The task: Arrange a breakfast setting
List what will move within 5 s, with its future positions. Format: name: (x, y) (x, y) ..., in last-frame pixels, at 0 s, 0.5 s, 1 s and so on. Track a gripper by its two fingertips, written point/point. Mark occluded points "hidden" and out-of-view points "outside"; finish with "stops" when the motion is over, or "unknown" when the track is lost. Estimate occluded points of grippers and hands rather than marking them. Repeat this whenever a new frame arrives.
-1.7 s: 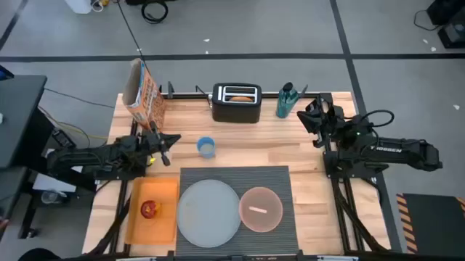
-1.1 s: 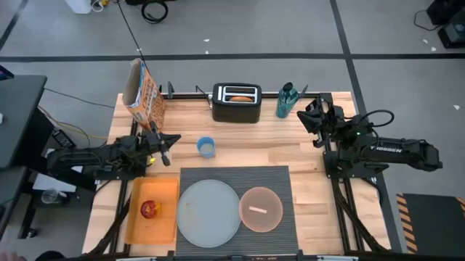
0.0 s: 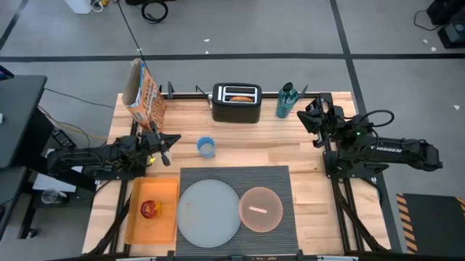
robot's left gripper: (180, 135)/(181, 136) (180, 135)/(181, 136) (180, 134)/(180, 135) (176, 129)/(177, 130) (174, 127)/(174, 128) (170, 137)/(170, 138) (171, 125)/(171, 126) (147, 135)/(148, 135) (138, 132)/(144, 134) (133, 125)/(147, 129) (135, 123)/(149, 124)
robot's right gripper: (297, 113)/(297, 111) (297, 113)/(297, 111) (297, 113)/(297, 111) (303, 113)/(302, 111) (288, 124)/(288, 122) (288, 132)/(288, 130) stops

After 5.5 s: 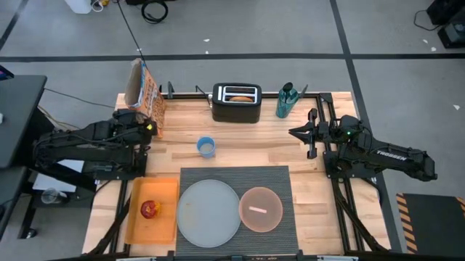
orange Cheerios cereal box: (146, 99) (148, 98) (150, 97) (150, 98) (150, 98) (150, 99) (148, 98) (150, 90) (171, 82) (195, 98) (221, 126)
robot's left gripper: (137, 116)/(151, 117) (140, 113)/(155, 115) (145, 108)/(161, 111) (147, 116)/(162, 119) (148, 121)/(159, 123) (148, 125)/(159, 126) (150, 125)/(156, 125) (152, 119)/(158, 119) (169, 109)/(174, 112) (177, 120)/(180, 126) (185, 138)/(186, 144)

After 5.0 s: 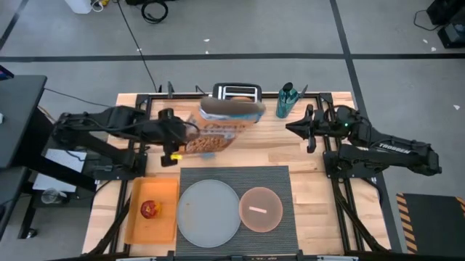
orange Cheerios cereal box: (221, 126) (227, 152) (228, 177) (230, 195) (235, 190) (236, 182) (236, 180) (236, 181) (235, 181) (234, 180) (231, 186)
robot's left gripper: (185, 138)/(186, 144) (187, 156)/(186, 163) (182, 185)/(180, 192) (188, 195)/(186, 202) (191, 188)/(189, 195) (195, 179)/(194, 185) (194, 181)/(193, 188) (194, 181)/(193, 188) (194, 181)/(193, 188) (196, 174)/(195, 187) (185, 175)/(186, 189)
robot's right gripper: (285, 127)/(285, 125) (281, 140)/(281, 138) (281, 149)/(281, 147) (280, 153)/(280, 152) (279, 166)/(279, 166) (269, 166)/(268, 157) (259, 173)/(257, 163) (252, 176)/(251, 166) (252, 173)/(252, 172) stops

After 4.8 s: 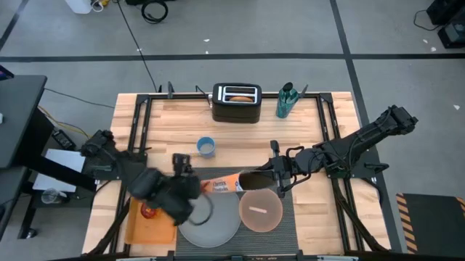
orange Cheerios cereal box: (232, 183) (228, 191) (226, 184) (224, 181) (221, 178) (223, 178) (225, 177) (226, 177) (223, 179) (216, 182) (213, 184)
robot's left gripper: (194, 171)/(193, 187) (176, 178)/(177, 192) (181, 183)/(182, 200) (182, 188)/(182, 206) (183, 179)/(185, 198) (187, 174)/(189, 192) (191, 176)/(193, 191) (189, 180)/(189, 191) (180, 180)/(179, 191) (170, 176)/(169, 188) (168, 174)/(165, 185)
robot's right gripper: (252, 173)/(252, 173) (252, 170)/(252, 170) (251, 167)/(251, 167) (249, 165)/(249, 165) (246, 164)/(246, 164) (247, 168)/(247, 168) (247, 168)/(247, 168) (247, 172)/(247, 169) (262, 176)/(261, 166) (276, 181)/(276, 171) (279, 180)/(280, 170)

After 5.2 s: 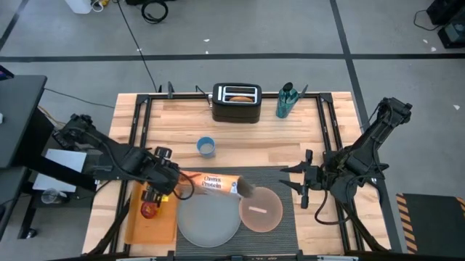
orange Cheerios cereal box: (211, 184) (221, 195) (224, 195) (226, 195) (227, 193) (228, 191) (229, 191) (230, 188) (227, 190) (225, 193) (224, 199)
robot's left gripper: (168, 173)/(165, 184) (179, 176)/(175, 187) (179, 178)/(175, 189) (180, 178)/(176, 189) (184, 175)/(180, 186) (184, 174)/(181, 186) (184, 174)/(181, 185) (188, 170)/(185, 185) (195, 171)/(192, 188) (176, 166)/(176, 182) (179, 175)/(178, 191)
robot's right gripper: (279, 180)/(280, 170) (279, 180)/(280, 171) (279, 180)/(280, 170) (272, 190)/(273, 180) (269, 195)/(269, 183) (258, 190)/(259, 176) (251, 189)/(251, 184) stops

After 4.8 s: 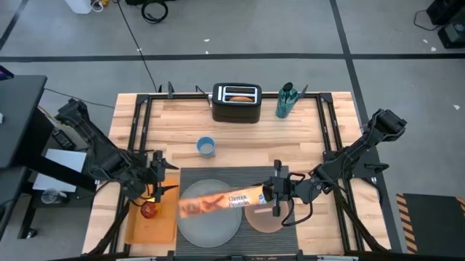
orange Cheerios cereal box: (225, 201) (224, 197) (225, 202) (224, 197) (224, 198) (224, 190) (225, 190) (224, 188) (223, 186) (226, 188) (227, 188)
robot's left gripper: (179, 170)/(179, 186) (179, 177)/(177, 192) (178, 182)/(176, 198) (191, 188)/(189, 204) (191, 198)/(188, 214) (195, 185)/(196, 202) (194, 178)/(197, 194) (190, 170)/(195, 185) (187, 165)/(193, 180) (188, 168)/(192, 183) (188, 170)/(192, 185)

